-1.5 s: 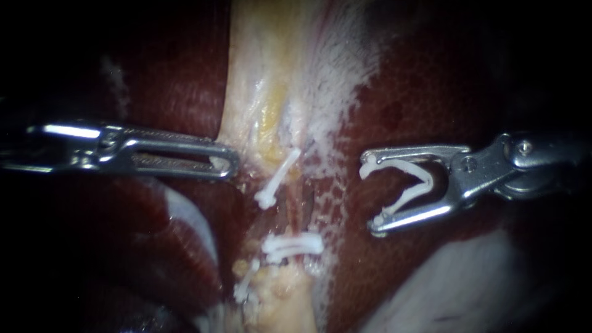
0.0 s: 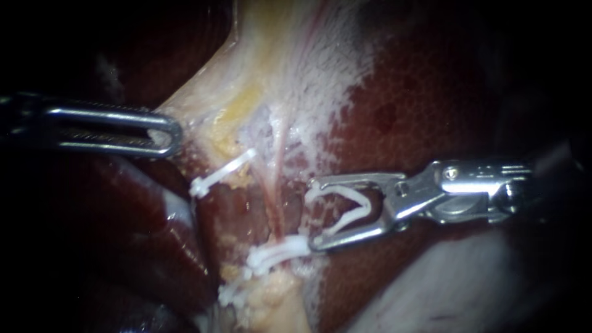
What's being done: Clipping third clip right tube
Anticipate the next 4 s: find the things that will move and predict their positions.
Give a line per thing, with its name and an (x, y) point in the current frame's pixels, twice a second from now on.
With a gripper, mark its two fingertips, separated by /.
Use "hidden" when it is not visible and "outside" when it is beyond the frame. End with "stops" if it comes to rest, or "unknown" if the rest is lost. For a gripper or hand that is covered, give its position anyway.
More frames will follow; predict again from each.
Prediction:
white surgical clip: (339, 209) (314, 222) (304, 223) (304, 221) (300, 216) (283, 224) (278, 223) (277, 220) (276, 217)
right gripper: (308, 183)/(312, 246) (284, 199)/(292, 260) (274, 200)/(281, 261) (275, 197)/(280, 258) (276, 193)/(274, 251) (254, 204)/(260, 262) (247, 210)/(252, 254) (245, 214)/(247, 241) (243, 216)/(243, 231)

